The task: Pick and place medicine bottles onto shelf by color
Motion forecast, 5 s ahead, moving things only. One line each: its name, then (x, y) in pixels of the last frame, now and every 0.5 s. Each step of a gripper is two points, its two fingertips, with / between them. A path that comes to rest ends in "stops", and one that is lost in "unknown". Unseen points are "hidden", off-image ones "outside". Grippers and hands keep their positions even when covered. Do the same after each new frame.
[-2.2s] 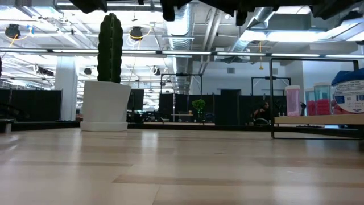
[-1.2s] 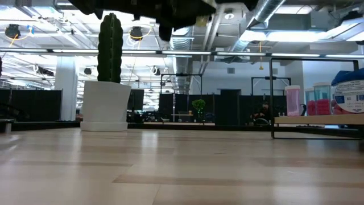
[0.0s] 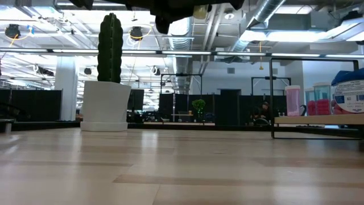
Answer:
yellow translucent medicine bottle: (202, 3) (202, 3) (205, 2) (242, 20) (281, 35) (317, 44) (347, 73) (346, 89) (351, 85) (355, 85) (358, 87)
robot's left gripper: (212, 6)/(214, 1) (212, 4)/outside (210, 3)/outside (207, 12)/outside (205, 23)/(215, 5) (203, 30)/(213, 13) (202, 30)/(213, 11) (202, 32)/(212, 14) stops
robot's right gripper: outside/(202, 6) outside/(200, 6) outside (235, 10)/(235, 15) (272, 42)/(272, 47) (313, 33)/(310, 39) (339, 55)/(334, 61) (339, 85)/(335, 87) (338, 64)/(333, 69) (353, 77)/(347, 80) (354, 76)/(345, 81)

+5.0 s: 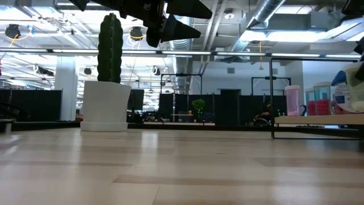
robot's left gripper: (201, 34)/(211, 17) (201, 35)/(211, 18) (202, 32)/(212, 14) (194, 3)/outside outside outside outside outside outside outside outside
robot's right gripper: (354, 76)/(345, 81) (360, 78)/(347, 84) outside/(354, 73) (328, 39)/(318, 49) (300, 40)/(293, 46) (286, 30)/(280, 38) (281, 15)/(272, 26) (283, 24)/(274, 34) (286, 28)/(276, 39) (282, 34)/(274, 44) (282, 36)/(274, 45)

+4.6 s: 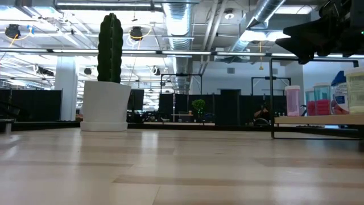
robot's left gripper: outside outside outside outside (136, 26)/(140, 7) (112, 34)/(110, 16) (98, 39)/(93, 23) (96, 46)/(86, 34) stops

